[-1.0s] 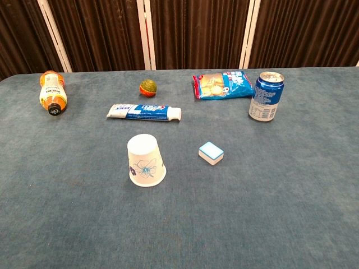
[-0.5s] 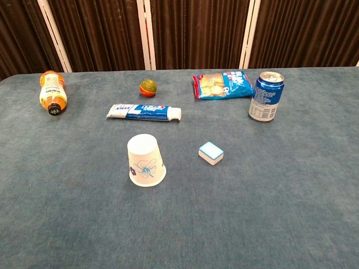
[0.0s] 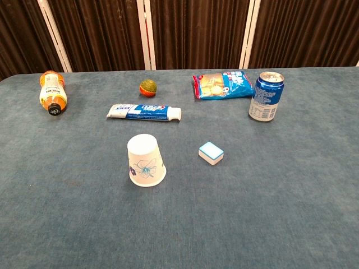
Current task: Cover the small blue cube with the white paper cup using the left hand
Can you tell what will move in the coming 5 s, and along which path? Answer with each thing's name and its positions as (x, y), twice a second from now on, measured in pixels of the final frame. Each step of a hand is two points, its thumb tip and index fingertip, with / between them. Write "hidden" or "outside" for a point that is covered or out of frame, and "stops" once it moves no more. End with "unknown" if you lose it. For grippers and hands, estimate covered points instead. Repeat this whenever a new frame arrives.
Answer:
white paper cup with flower print: (146, 161) (146, 161) (146, 161) (147, 160) (156, 153) (176, 137) (188, 134) (204, 136) (211, 141) stops
left robot hand: outside (33, 128)/(82, 63) (95, 149)/(139, 100) (125, 162)/(161, 121) (147, 155)/(167, 130) (168, 140)/(185, 112) (180, 137)/(198, 111) (195, 138)/(213, 113) (201, 148)/(226, 109) (167, 134)/(198, 76) outside

